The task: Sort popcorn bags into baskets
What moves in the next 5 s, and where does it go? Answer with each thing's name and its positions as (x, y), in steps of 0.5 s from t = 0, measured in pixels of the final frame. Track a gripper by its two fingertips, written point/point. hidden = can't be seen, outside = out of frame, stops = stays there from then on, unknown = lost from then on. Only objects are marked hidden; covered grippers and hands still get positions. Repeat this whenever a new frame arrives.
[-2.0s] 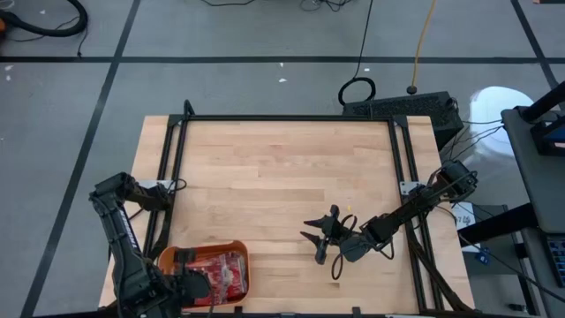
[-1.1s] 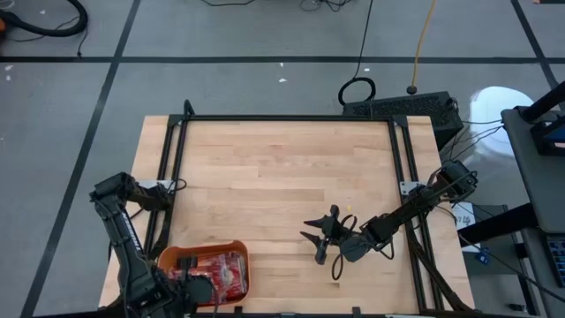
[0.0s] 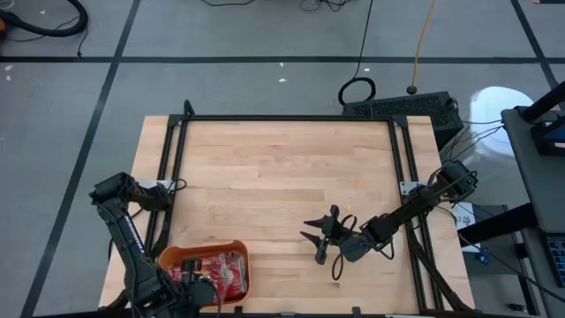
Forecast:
robot's left gripper: (205, 289)/(203, 305) (206, 286)/(203, 308) (204, 276)/(202, 299) (223, 245)/(223, 257) (232, 223)/(232, 227) (232, 213)/(231, 215) (229, 205)/(228, 207) (225, 200)/(224, 202) (224, 198)/(223, 200) (227, 190)/(227, 191) (225, 189)/(225, 190)
robot's right gripper: (300, 232)/(304, 223) (300, 232)/(303, 223) (300, 232)/(303, 223) (298, 236)/(301, 226) (301, 232)/(302, 229) (320, 224)/(320, 224) (339, 217)/(339, 217) (347, 218)/(347, 218) (346, 208)/(346, 208) (343, 203)/(343, 202) (348, 201)/(348, 201)

